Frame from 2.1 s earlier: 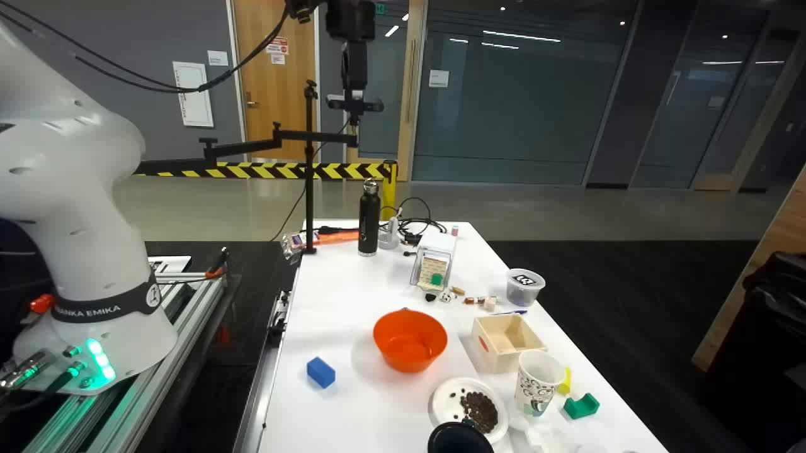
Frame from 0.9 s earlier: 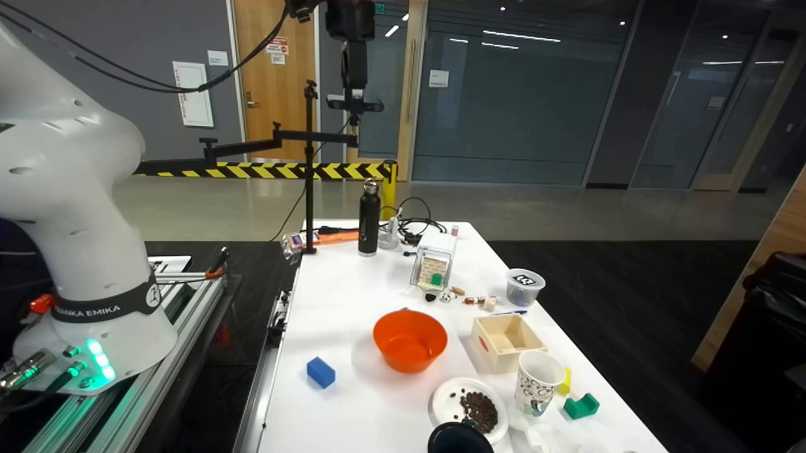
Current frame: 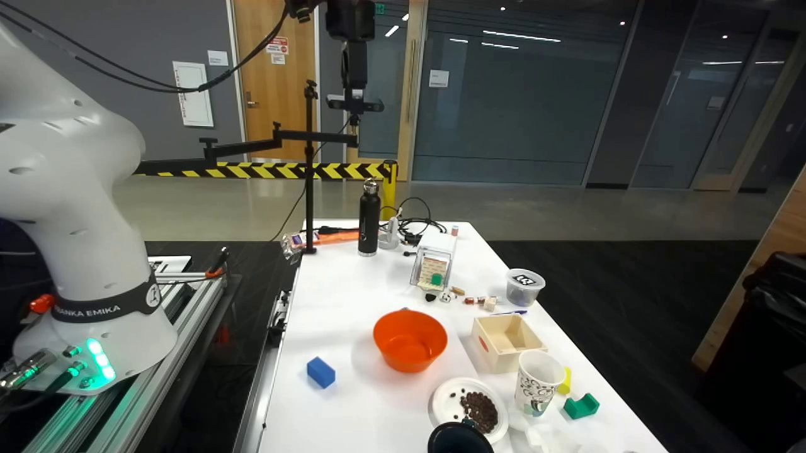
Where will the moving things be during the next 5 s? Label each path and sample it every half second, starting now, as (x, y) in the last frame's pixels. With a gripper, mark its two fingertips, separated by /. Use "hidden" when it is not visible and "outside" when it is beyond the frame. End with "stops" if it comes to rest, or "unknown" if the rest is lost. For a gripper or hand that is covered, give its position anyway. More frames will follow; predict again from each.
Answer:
gripper: (358, 114)/(353, 111) (358, 114)/(353, 111) (358, 114)/(353, 111) (358, 114)/(353, 111) (358, 114)/(353, 111) (358, 114)/(353, 111) (358, 114)/(353, 111) (358, 114)/(353, 111) (359, 114)/(354, 112) (406, 105)/(392, 103) (436, 127)/(416, 122)

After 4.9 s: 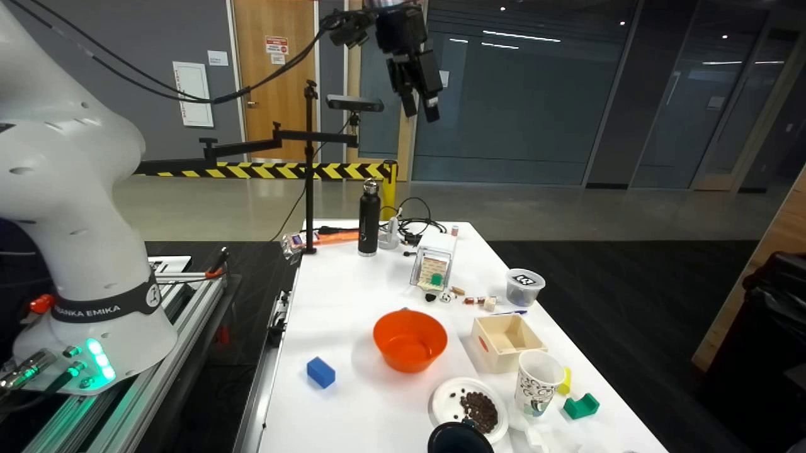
gripper: (435, 121)/(415, 117) (443, 163)/(421, 153) (444, 170)/(422, 159) (447, 186)/(426, 173) (436, 256)/(416, 235) (449, 279)/(429, 254) (459, 286)/(443, 260) (466, 292)/(452, 266) (467, 294)/(453, 267) (473, 304)/(464, 277) (501, 327)/(489, 299)

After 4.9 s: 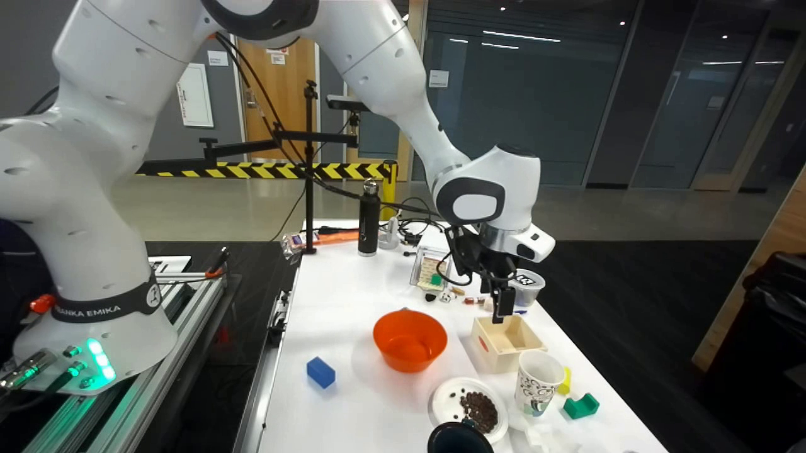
gripper: (498, 322)/(486, 295) (509, 342)/(497, 312) (527, 337)/(514, 308) (534, 330)/(514, 303) (527, 341)/(504, 313) (521, 355)/(498, 325) (520, 359)/(499, 328) (521, 356)/(501, 327) (523, 331)/(502, 305) (518, 344)/(498, 318) (521, 354)/(502, 326)

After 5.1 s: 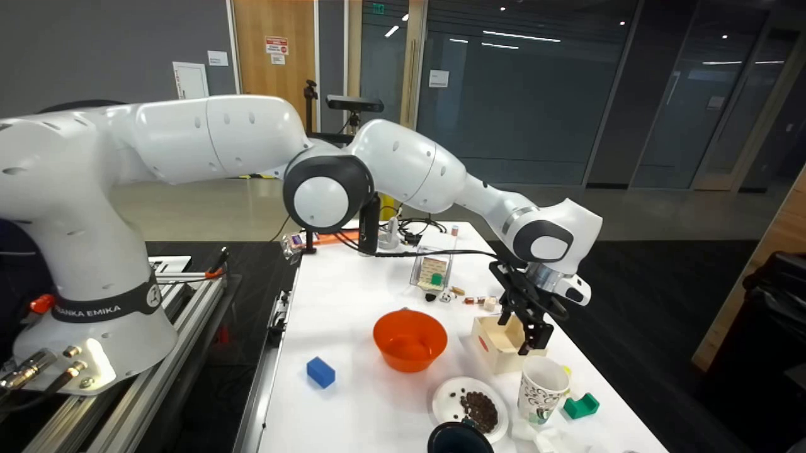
wooden box: (508, 342) (508, 342) (508, 342) (508, 342) (508, 340) (507, 326) (504, 305) (501, 284) (514, 292) (516, 302) (511, 304)
gripper: (522, 355)/(503, 327) (523, 363)/(504, 334) (526, 373)/(508, 343) (530, 364)/(518, 344) (530, 356)/(527, 352) (527, 354)/(526, 352) (531, 323)/(529, 321) (515, 291)/(515, 290) (522, 297)/(522, 296) (521, 310)/(521, 309) (511, 311)/(512, 310)

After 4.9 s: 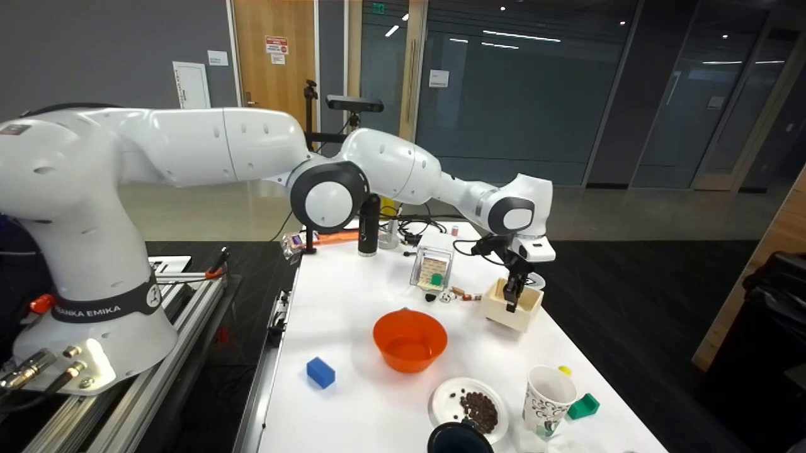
wooden box: (511, 305) (511, 303) (511, 300) (514, 303) (534, 317) (560, 352) (569, 370) (563, 364) (555, 352) (551, 335) (549, 302)
green arch block: (581, 406) (581, 406) (581, 406) (581, 406) (581, 406) (582, 408) (595, 424) stops
yellow block: (563, 380) (563, 380) (563, 380) (563, 380) (563, 380) (575, 393) (587, 410) stops
gripper: (512, 311)/(513, 310) (506, 306)/(507, 305) (508, 303)/(509, 302) (514, 303)/(514, 302) (545, 321)/(544, 320) (580, 363)/(579, 361) (595, 385)/(594, 383) (582, 370)/(580, 368) (579, 368)/(577, 366) (577, 342)/(576, 340) (575, 311)/(573, 309)

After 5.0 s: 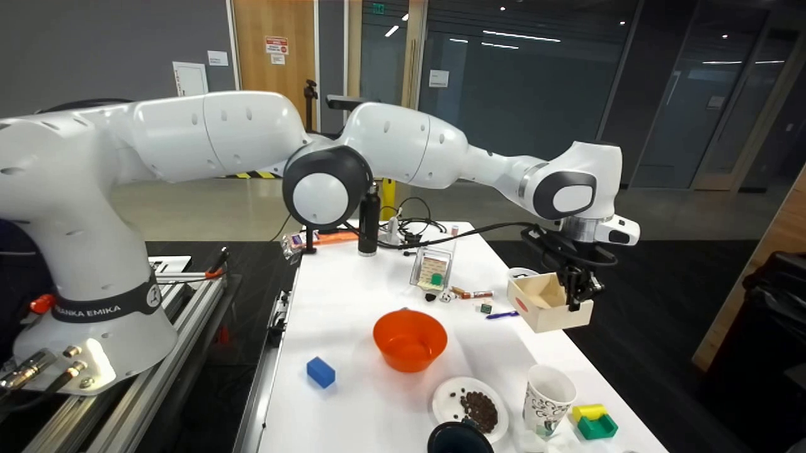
wooden box: (549, 302) (542, 299) (538, 297) (527, 284) (517, 276) (514, 277) (524, 281) (550, 290) (584, 297) (577, 293) (575, 298)
gripper: (575, 311)/(573, 309) (561, 307)/(559, 306) (561, 308)/(560, 306) (552, 290)/(551, 288) (533, 283)/(532, 281) (531, 283)/(530, 282) (534, 286)/(533, 285) (570, 298)/(570, 297) (596, 304)/(596, 303) (576, 296)/(577, 295) (567, 303)/(568, 302)

